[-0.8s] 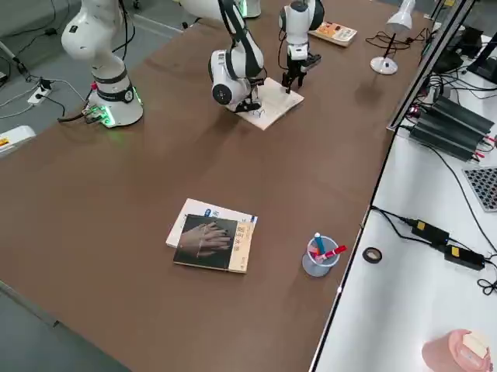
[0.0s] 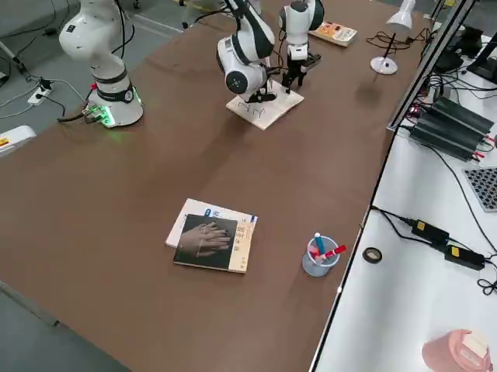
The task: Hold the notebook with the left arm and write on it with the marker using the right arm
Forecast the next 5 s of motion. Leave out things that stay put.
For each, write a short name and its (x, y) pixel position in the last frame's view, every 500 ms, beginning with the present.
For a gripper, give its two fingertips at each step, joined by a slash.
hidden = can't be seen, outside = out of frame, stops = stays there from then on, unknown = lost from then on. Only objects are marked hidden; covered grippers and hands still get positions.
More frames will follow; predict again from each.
white marker pen: (269, 78) hidden hidden hidden (235, 174) stops
left gripper: (271, 73)/(266, 71) (255, 95)/(252, 91) (243, 118)/(242, 113) (238, 142)/(238, 137) (232, 167)/(234, 162) (229, 178)/(233, 172) (229, 180)/(233, 172) (228, 181)/(233, 171) (227, 183)/(234, 170) (240, 166)/(247, 153) (250, 139)/(258, 125)
right gripper: (287, 93)/(300, 86) (290, 91)/(302, 83) (298, 83)/(310, 75) (314, 67)/(327, 58) (330, 50)/(344, 42) (345, 30)/(359, 23) outside outside outside outside outside

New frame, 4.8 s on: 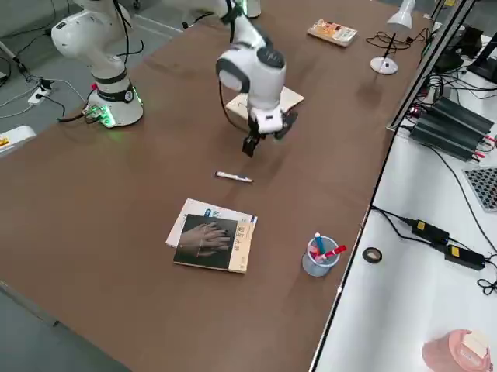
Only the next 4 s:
left gripper: (248, 156)/(256, 143) (252, 113)/(262, 100) (256, 69)/(268, 57) (259, 36)/(273, 23) (260, 40)/(275, 28) (261, 45)/(276, 32) (262, 45)/(278, 32) stops

